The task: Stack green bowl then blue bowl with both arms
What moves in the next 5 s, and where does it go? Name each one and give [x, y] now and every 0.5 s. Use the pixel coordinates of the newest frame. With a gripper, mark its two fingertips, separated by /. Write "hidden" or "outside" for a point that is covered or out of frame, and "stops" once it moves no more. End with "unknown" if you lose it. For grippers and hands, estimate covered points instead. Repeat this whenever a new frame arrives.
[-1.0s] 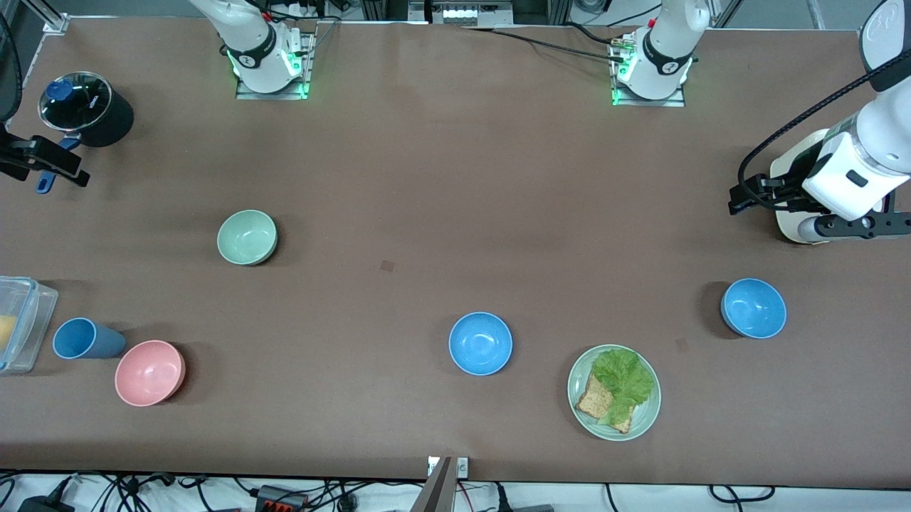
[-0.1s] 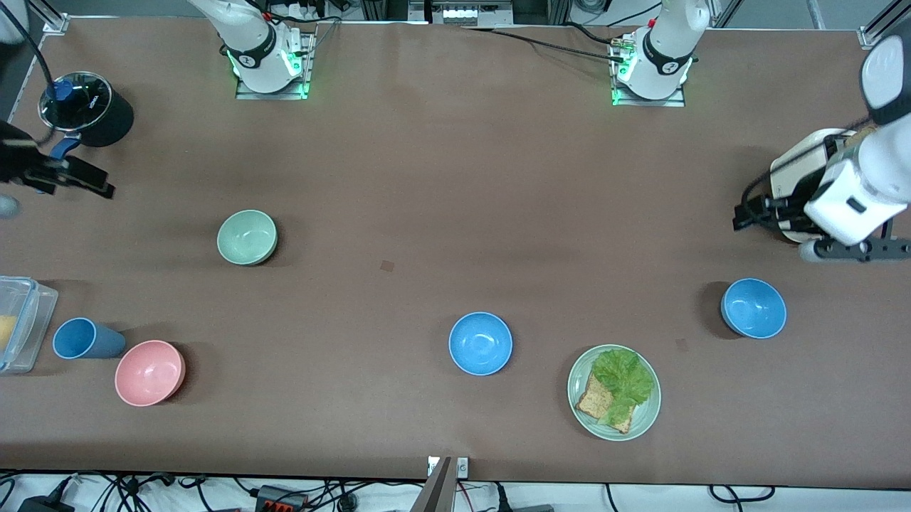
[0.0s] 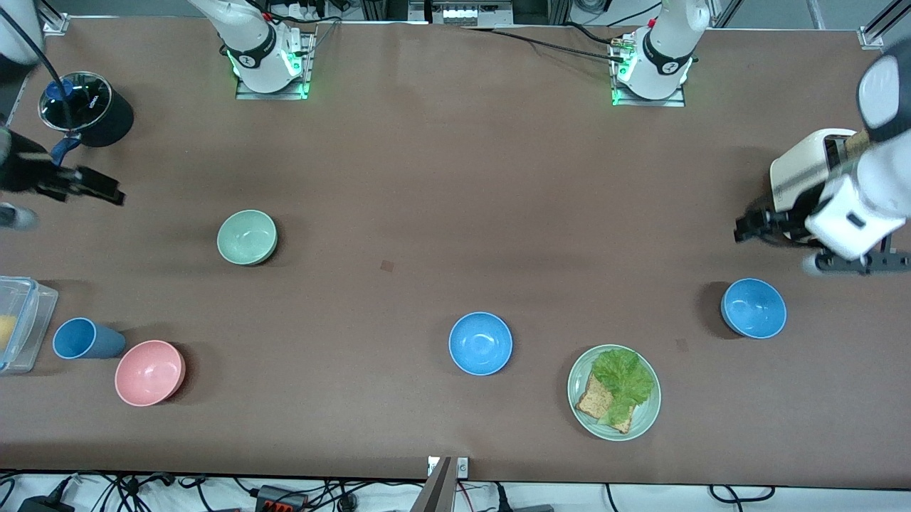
green bowl: [248, 238] [248, 238] [248, 238] [248, 238] [256, 245] [303, 249] [406, 233] [440, 224] stops
blue bowl: [753, 309] [753, 309] [753, 309] [753, 309] [751, 309] [746, 314] [733, 293] [657, 266] [566, 233] [494, 216] [474, 217]
robot's left gripper: [738, 237]/[789, 236] [779, 303]/[823, 302] [786, 331]/[825, 332] [775, 326]/[806, 327] [766, 318]/[792, 319] [771, 314]/[773, 314] [759, 299]/[761, 299] [685, 265]/[687, 265] [595, 227]/[597, 227] [513, 206]/[515, 206] [483, 205]/[485, 205]
robot's right gripper: [68, 197]/[120, 200] [152, 245]/[195, 246] [189, 251]/[227, 252] [214, 248]/[239, 248] [224, 244]/[225, 244] [274, 251]/[276, 251] [379, 232]/[381, 232] [411, 218]/[415, 218] [380, 226]/[414, 231] [249, 262]/[295, 273] [162, 276]/[208, 287]

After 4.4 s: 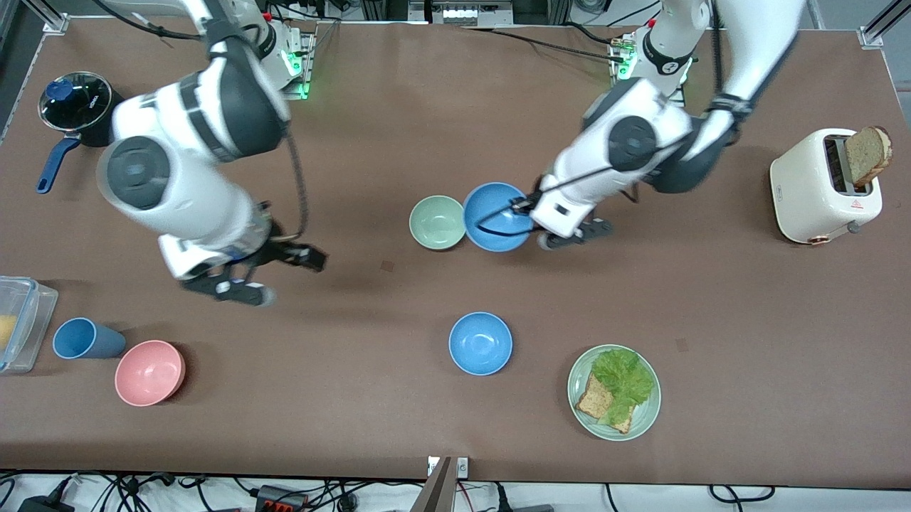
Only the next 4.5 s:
blue bowl: [498, 216] [478, 217] [457, 217] [437, 218] stops
robot's left gripper: [528, 211]/[530, 210] [487, 203]/[489, 203] [469, 209]/[471, 208] [462, 208]/[465, 207] [475, 225]/[494, 217] [578, 268]/[612, 264] [684, 284]/[734, 290] [749, 247]/[805, 248] [755, 235]/[808, 234] [750, 234]/[804, 234]
robot's right gripper: [273, 255]/[319, 265] [169, 277]/[214, 288] [61, 257]/[113, 265] outside/[52, 237] [22, 203]/[75, 211] [33, 189]/[86, 196] [34, 189]/[88, 195] stops

